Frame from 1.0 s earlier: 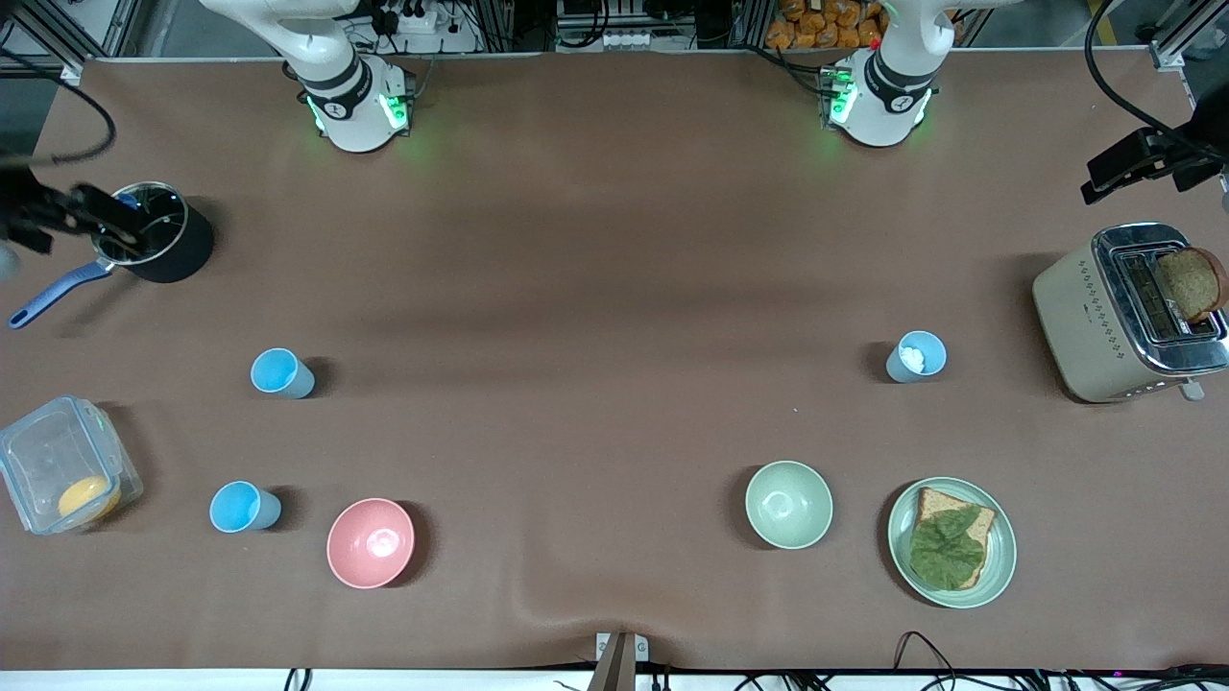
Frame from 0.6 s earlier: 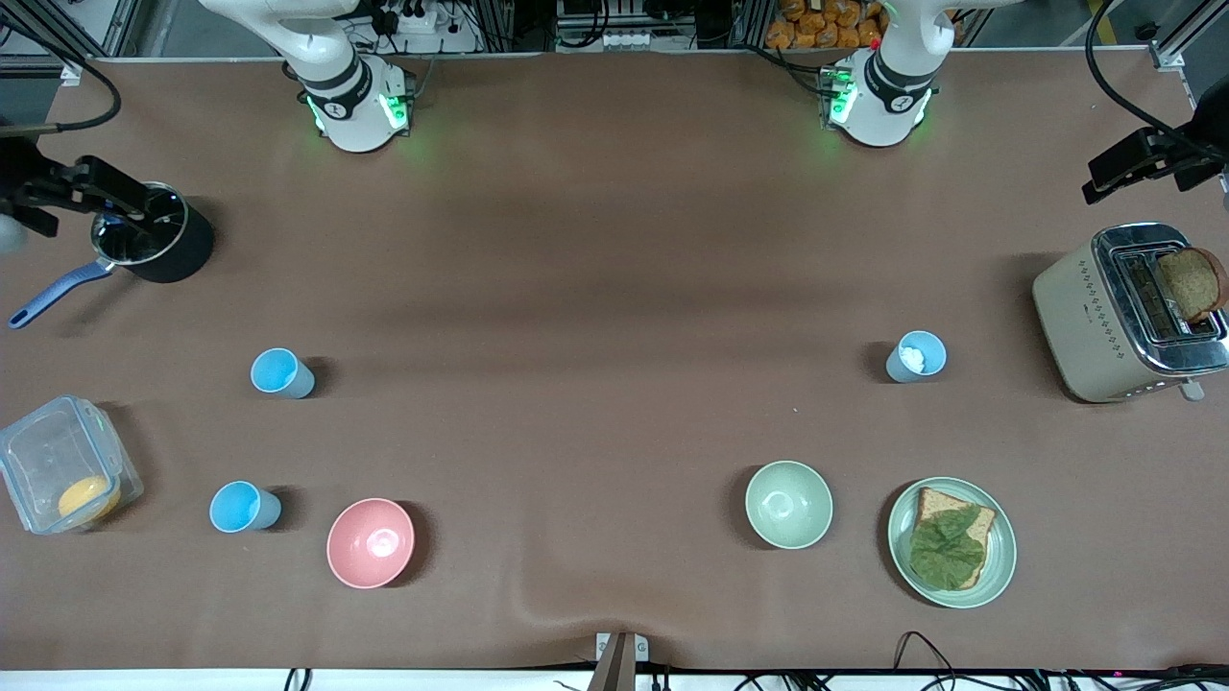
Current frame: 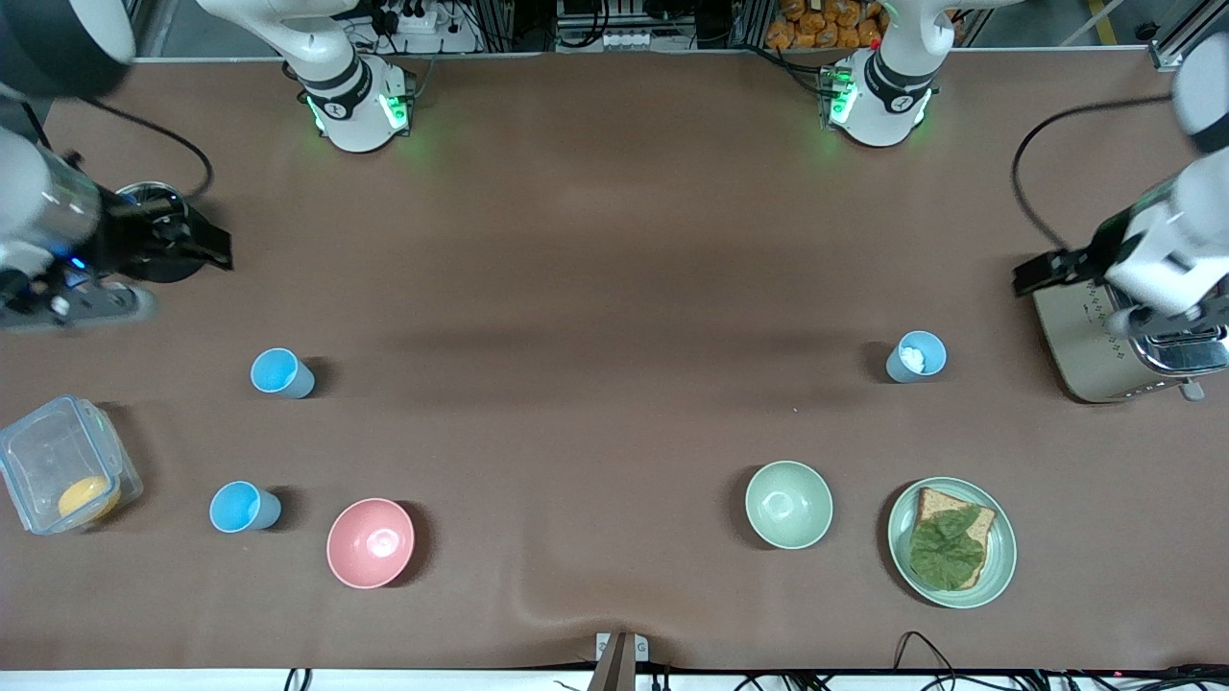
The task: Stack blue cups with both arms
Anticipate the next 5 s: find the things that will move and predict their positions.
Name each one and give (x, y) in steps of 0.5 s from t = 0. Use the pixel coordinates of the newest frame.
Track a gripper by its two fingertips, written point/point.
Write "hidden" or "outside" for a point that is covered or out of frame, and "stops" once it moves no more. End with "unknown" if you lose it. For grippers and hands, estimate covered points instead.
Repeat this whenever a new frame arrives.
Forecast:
empty blue cup: (282, 374) (282, 374) (282, 374) (282, 374) (282, 374) (282, 374) (282, 374) (275, 374) (271, 365) (294, 348) (358, 327)
pale blue cup with white contents: (916, 357) (916, 357) (916, 357) (916, 357) (916, 357) (916, 357) (903, 357) (829, 347) (720, 328) (628, 310) (613, 313)
robot's left gripper: (1020, 290)/(1091, 280) (961, 333)/(1022, 326) (931, 353)/(986, 346) (926, 350)/(978, 343) (921, 355)/(956, 350) (934, 355)/(936, 355) (928, 359)/(930, 359) (851, 346)/(854, 346) (735, 322)/(737, 322) (638, 302)/(640, 301) (626, 314)/(636, 312)
robot's right gripper: (149, 272)/(228, 263) (176, 320)/(242, 313) (198, 356)/(253, 352) (210, 361)/(260, 356) (213, 371)/(263, 368) (237, 374)/(281, 372) (260, 374)/(272, 374) (259, 376)/(260, 376) (244, 368)/(246, 367) (272, 349)/(274, 349) (345, 324)/(347, 324)

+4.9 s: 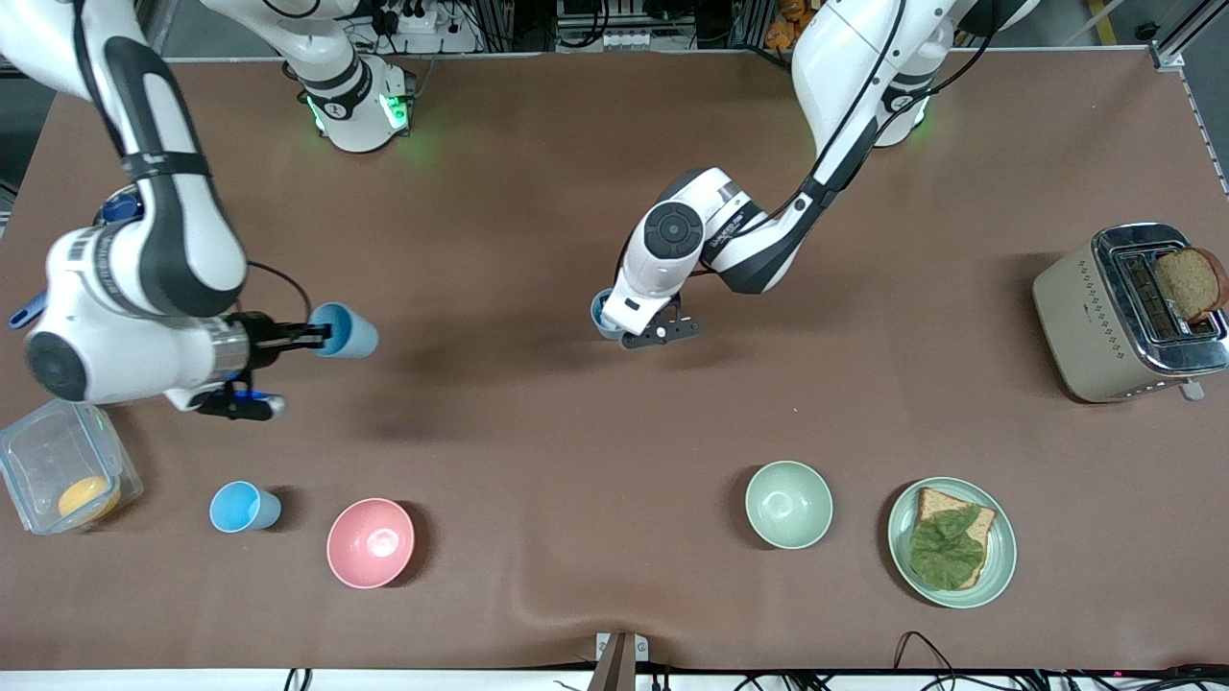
empty blue cup: (344, 332) (428, 304) (524, 295) (560, 294) (585, 292) (597, 296) (611, 300) stops
robot's left gripper: (629, 313)/(634, 312) (626, 288)/(670, 278) (806, 282)/(875, 271) (960, 307)/(1033, 302) (1019, 291)/(1095, 288) (1043, 273)/(1124, 269) (1046, 250)/(1128, 246) (1033, 244)/(1114, 242) (1037, 240)/(1118, 237) (1038, 239)/(1120, 236) (1046, 237)/(1128, 233)
robot's right gripper: (329, 329)/(331, 329) (415, 297)/(417, 298) (509, 289)/(511, 290) (553, 282)/(554, 283) (579, 280)/(580, 281) (589, 284)/(590, 285) (595, 283)/(598, 286) (574, 269)/(605, 297) (397, 290)/(446, 310) (201, 269)/(266, 266) (114, 250)/(189, 244)

